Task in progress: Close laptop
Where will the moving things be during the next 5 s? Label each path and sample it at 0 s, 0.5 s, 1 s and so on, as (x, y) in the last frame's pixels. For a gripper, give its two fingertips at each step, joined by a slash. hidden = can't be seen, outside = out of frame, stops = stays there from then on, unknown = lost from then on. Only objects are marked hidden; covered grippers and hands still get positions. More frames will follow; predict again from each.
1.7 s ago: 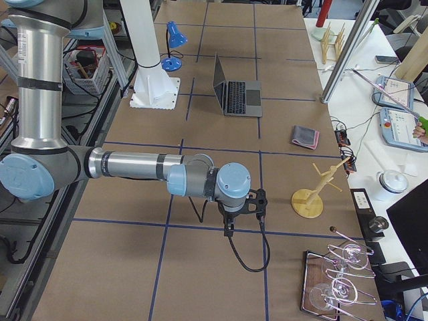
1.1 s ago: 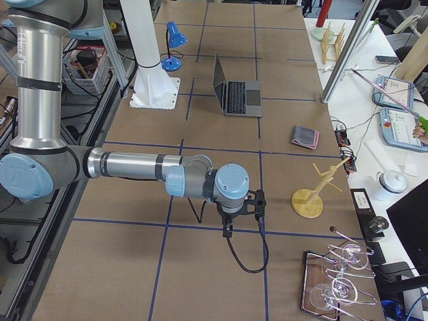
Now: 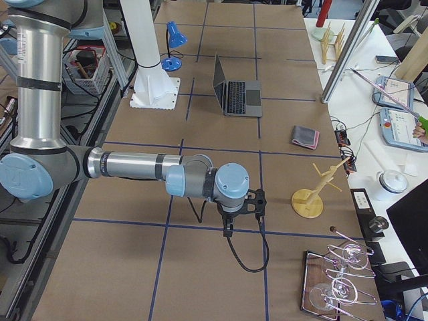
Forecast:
left gripper: (225, 236)/(231, 236) (231, 220)/(237, 220) (237, 205)/(243, 204) (241, 186)/(246, 186) (237, 157)/(242, 157) (226, 135)/(230, 134) (213, 114)/(217, 113) (201, 92)/(203, 91) (198, 86)/(201, 85) (197, 83)/(203, 83) (199, 82)/(206, 82)
right gripper: outside outside outside outside (234, 22)/(237, 22) (224, 30)/(227, 30) (212, 39)/(215, 39) (201, 48)/(203, 48) (199, 52)/(202, 53) (201, 56)/(205, 56) (206, 58)/(210, 59)

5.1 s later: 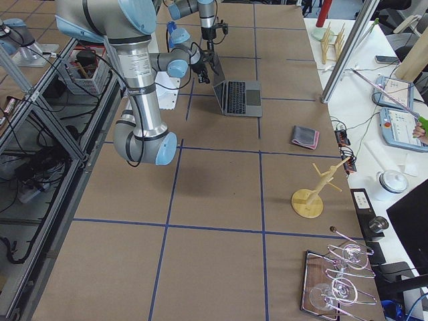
grey laptop: (235, 93) (238, 92) (240, 92) (241, 93) (242, 94) (243, 96) stops
left gripper: (201, 82)/(208, 83) (217, 83)/(225, 84) (230, 86)/(237, 87) (237, 89)/(244, 91) (244, 92)/(250, 94) (250, 95)/(255, 97) (257, 96)/(261, 98) (263, 95)/(266, 97) (266, 102)/(269, 103) (268, 110)/(271, 111) (267, 127)/(271, 127)
right gripper: (209, 58)/(213, 59) (218, 59)/(223, 59) (230, 62)/(235, 63) (237, 66)/(243, 66) (243, 69)/(248, 70) (249, 73)/(254, 74) (250, 75)/(254, 76) (250, 76)/(253, 77) (252, 73)/(255, 74) (255, 70)/(257, 70) (257, 67)/(259, 68)

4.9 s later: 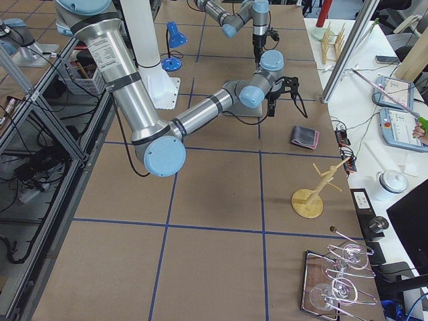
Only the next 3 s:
left gripper: (270, 116)/(273, 116) (261, 154)/(266, 153) (252, 191)/(258, 190) (243, 214)/(249, 213) (232, 222)/(238, 221) (224, 229)/(230, 229) (224, 234)/(229, 234)

